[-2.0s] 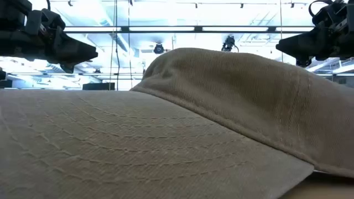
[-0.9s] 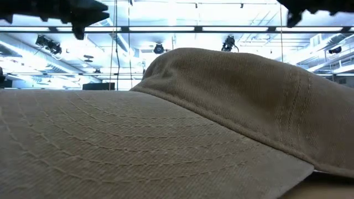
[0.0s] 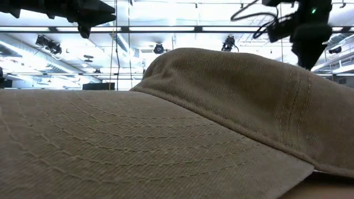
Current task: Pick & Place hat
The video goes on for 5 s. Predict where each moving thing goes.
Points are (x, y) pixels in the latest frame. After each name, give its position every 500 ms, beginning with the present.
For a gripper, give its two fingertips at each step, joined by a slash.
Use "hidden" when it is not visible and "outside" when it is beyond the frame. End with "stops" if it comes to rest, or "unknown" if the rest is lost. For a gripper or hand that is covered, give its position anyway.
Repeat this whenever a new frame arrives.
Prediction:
robot's right gripper: (302, 79)/(301, 79) (316, 114)/(318, 112) (316, 117)/(316, 117) (255, 50)/(255, 50) (232, 61)/(233, 61) (234, 91)/(234, 92) (232, 89)/(236, 90) (211, 58)/(213, 62) (204, 93)/(205, 94) (197, 98)/(200, 100) (197, 116)/(198, 117)

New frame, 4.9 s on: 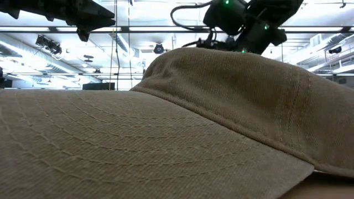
tan baseball cap: hidden hidden (209, 38) (227, 65) hidden hidden hidden hidden hidden hidden hidden
robot's left gripper: (115, 23)/(114, 17) (115, 25)/(114, 19) (114, 27)/(113, 22) (114, 27)/(113, 22) (114, 27)/(113, 22) (114, 28)/(113, 22) (114, 28)/(113, 22) (114, 28)/(113, 22) (114, 28)/(113, 23) stops
robot's right gripper: (197, 110)/(199, 112) (199, 105)/(199, 105) (219, 31)/(218, 30) (249, 60)/(249, 59) (245, 83)/(244, 83) (246, 91)/(246, 91) (246, 91)/(242, 89) (232, 85)/(229, 83) (228, 99)/(226, 97) (230, 100)/(229, 100) (236, 101)/(235, 101)

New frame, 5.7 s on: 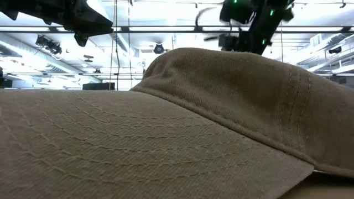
tan baseball cap: (188, 133) (188, 133) (188, 133) (188, 133) (192, 135) (227, 95) (235, 61) (233, 74) (228, 95) (228, 98) (227, 101)
robot's left gripper: (113, 31)/(112, 25) (117, 10)/(113, 1) (128, 7)/outside (131, 10)/outside (131, 9)/outside (131, 10)/outside (131, 11)/(124, 0) stops
robot's right gripper: (231, 92)/(225, 88) (220, 37)/(216, 43) (235, 0)/(228, 21) (296, 45)/(254, 74) (290, 129)/(251, 134) (295, 86)/(290, 86) (260, 35)/(259, 34) (255, 52)/(254, 52) (251, 86)/(250, 86) (244, 93)/(240, 90) (246, 84)/(242, 79)

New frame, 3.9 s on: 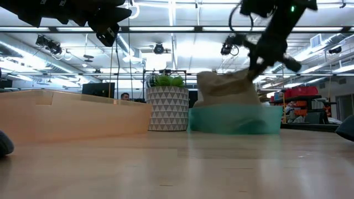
tan baseball cap: (228, 94) (228, 97) (227, 100) (228, 104) (229, 107) stops
dark blue baseball cap: (3, 144) (3, 144) (3, 144) (3, 144) (3, 144) (3, 144) (3, 144) (3, 144) (3, 144) (1, 146) (11, 67)
robot's left gripper: (131, 12)/(125, 2) (131, 12)/(125, 2) (131, 13)/(125, 2) (131, 14)/(125, 4) (136, 19)/(132, 11) (137, 18)/(133, 10) (128, 7)/outside (49, 26)/outside outside outside outside
robot's right gripper: (248, 78)/(248, 78) (246, 94)/(243, 92) (244, 87)/(241, 82) (229, 64)/(231, 61) (223, 93)/(224, 93) (224, 113)/(224, 113) (214, 64)/(215, 65) (213, 60)/(215, 62) (212, 63)/(215, 64) stops

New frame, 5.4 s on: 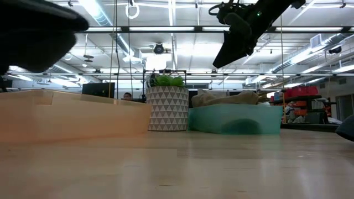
dark blue baseball cap: (32, 35) (49, 67) (65, 99) (64, 109) (62, 119) stops
dark blue baseball cap: (348, 129) (348, 129) (348, 129) (348, 129) (348, 129) (348, 129) (348, 130) (299, 113) (239, 92) (192, 74) (176, 79)
robot's left gripper: outside (70, 37)/(69, 37) (54, 87)/(54, 87) (57, 104)/(53, 105) (69, 103)/(56, 106) (107, 65)/(96, 66) (120, 56)/(111, 55) (126, 53)/(119, 52) (159, 27)/(151, 21) (189, 37)/(183, 35) (179, 58)/(176, 57)
robot's right gripper: (214, 64)/(216, 66) (214, 64)/(216, 66) (217, 70)/(219, 71) (219, 66)/(219, 68) (277, 29)/(271, 39) outside outside outside (228, 52)/(228, 52) (191, 50)/(191, 50) (190, 51)/(190, 51)

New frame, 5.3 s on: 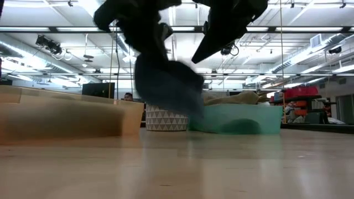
dark blue baseball cap: (62, 119) (62, 119) (62, 119) (70, 120) (77, 121) (79, 121) stops
dark blue baseball cap: (168, 84) (121, 66) (74, 49) (82, 78) (89, 101) (92, 103) (96, 104) stops
translucent orange bin: (64, 116) (64, 116) (64, 116) (71, 116) (77, 116) (80, 116) (83, 116) (85, 116) (84, 116) stops
robot's left gripper: (169, 66)/(169, 66) (122, 28)/(121, 28) (60, 23)/(58, 23) (53, 77)/(51, 77) (76, 83)/(69, 83) (108, 64)/(96, 62) (87, 87)/(87, 87) (91, 110)/(91, 110) (92, 86)/(92, 86) (106, 24)/(105, 24) (91, 31)/(91, 31)
robot's right gripper: (195, 59)/(194, 59) (198, 56)/(196, 60) (198, 57)/(196, 61) (198, 57)/(196, 61) (197, 56)/(195, 60) (196, 54)/(194, 59) (195, 54)/(194, 59) (193, 54)/(192, 59) (196, 49)/(195, 55) outside/(229, 2) (259, 12)/(254, 21)

